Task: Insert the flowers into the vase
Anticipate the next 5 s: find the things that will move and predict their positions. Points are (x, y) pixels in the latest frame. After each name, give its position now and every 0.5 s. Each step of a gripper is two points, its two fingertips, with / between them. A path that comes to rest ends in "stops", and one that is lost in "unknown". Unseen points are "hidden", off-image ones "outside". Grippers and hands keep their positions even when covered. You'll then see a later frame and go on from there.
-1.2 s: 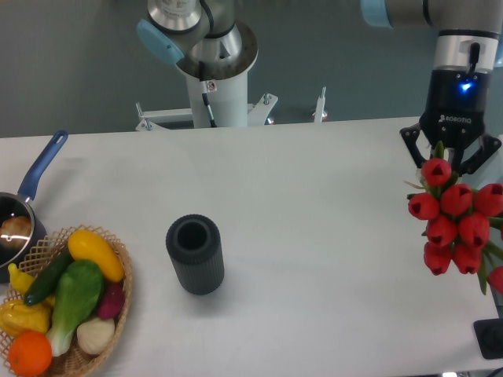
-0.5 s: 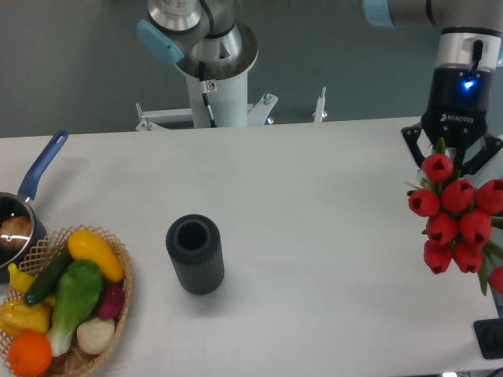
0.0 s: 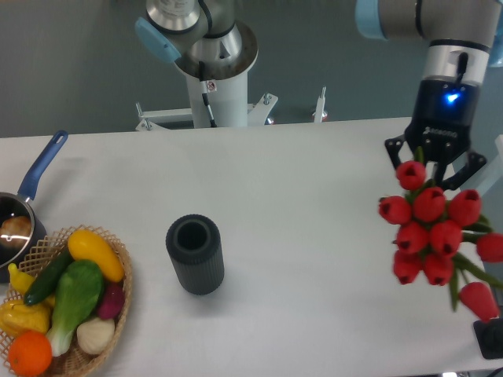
red tulip bouquet: (435, 231) (337, 245) (296, 207) (255, 170) (214, 132) (204, 140) (206, 151) (208, 161) (205, 169) (204, 176) (204, 184)
gripper: (424, 215)/(419, 214) (342, 243)/(337, 242) (257, 222)/(253, 219) (222, 193)/(219, 189) (205, 183)/(202, 179) (192, 187)/(190, 183) (197, 197)/(195, 193) (200, 203)/(197, 199) (197, 208)/(194, 204) (196, 211)/(193, 208) (197, 217)/(194, 214)

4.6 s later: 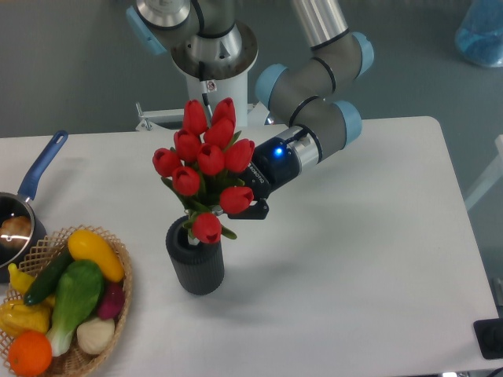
red tulip bouquet: (204, 178) (204, 185) (204, 188) (201, 194) (198, 199) (196, 204) (195, 208) (191, 210) (192, 224) (185, 224) (178, 225)
gripper: (196, 213)/(194, 209) (197, 218)/(194, 215) (199, 221)/(196, 218) (196, 222)/(193, 219) (195, 226)/(193, 223) (196, 231)/(193, 228) (197, 236)/(193, 231) (204, 242)/(190, 225) (215, 247)/(189, 216) (229, 248)/(197, 212) (268, 242)/(232, 211)

